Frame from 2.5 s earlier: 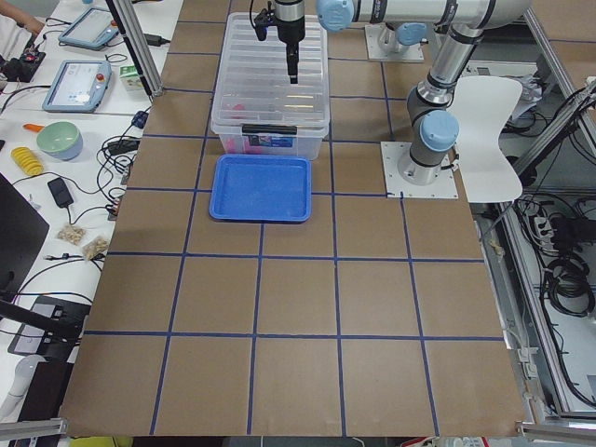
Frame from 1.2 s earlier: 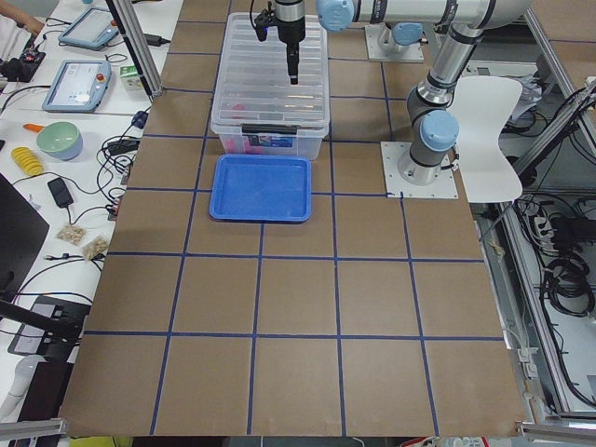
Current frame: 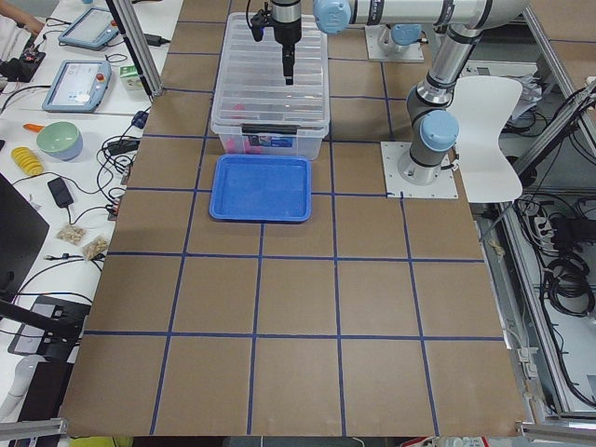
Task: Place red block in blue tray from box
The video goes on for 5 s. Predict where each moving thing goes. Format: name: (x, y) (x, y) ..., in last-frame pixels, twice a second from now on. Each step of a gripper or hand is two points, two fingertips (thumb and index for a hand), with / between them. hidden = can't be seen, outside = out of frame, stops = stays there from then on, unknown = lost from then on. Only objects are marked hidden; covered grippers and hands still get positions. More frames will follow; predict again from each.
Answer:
clear plastic box lid: (273, 68) (274, 58) (275, 48) (276, 39) (277, 34) (278, 28) stops
robot's left gripper: (290, 86)/(291, 68) (289, 84)/(290, 67) (287, 85)/(290, 67) (285, 91)/(289, 73) (278, 103)/(284, 86) (277, 116)/(283, 99) (277, 121)/(282, 108) (274, 126)/(280, 114) (273, 133)/(279, 121) (272, 136)/(278, 124) (270, 138)/(277, 127)
robot's right gripper: (276, 20)/(275, 8) (275, 17)/(275, 5) (276, 9)/outside (278, 2)/outside outside outside outside outside outside outside outside

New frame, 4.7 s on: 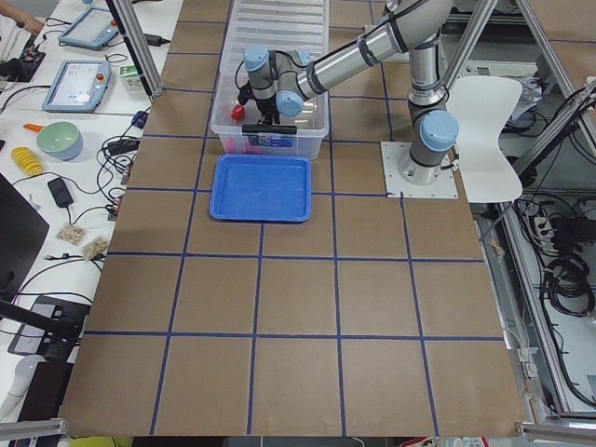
red block: hidden hidden hidden (265, 120) (262, 98) (261, 120) (259, 148) (258, 177) (257, 185) (256, 189) (255, 190)
person's hand: (40, 31)/(34, 40) (40, 31)/(34, 40) (40, 31)/(34, 40) (41, 30)/(34, 39) outside outside outside (7, 7)/(2, 2) stops
robot's left gripper: (271, 137)/(278, 125) (270, 139)/(276, 128) (270, 136)/(274, 130) (265, 126)/(269, 120) (262, 103)/(266, 97) (254, 120)/(255, 112) (257, 166)/(257, 157) (260, 184)/(259, 176) (258, 193)/(258, 185) stops

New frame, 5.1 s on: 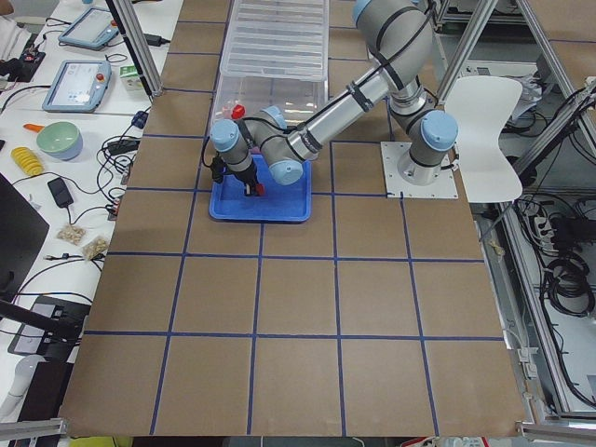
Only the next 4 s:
clear plastic box lid: (278, 24) (277, 31) (276, 39) (274, 50) (273, 62) stops
robot's left gripper: (257, 195)/(257, 186) (254, 197)/(254, 176) (252, 178)/(252, 155) (260, 135)/(261, 111) (274, 95)/(277, 74) (289, 84)/(291, 63) (292, 86)/(294, 67) stops
robot's right gripper: outside outside outside (281, 7)/outside (280, 13)/(281, 1) (278, 14)/(279, 1) (273, 1)/outside outside outside

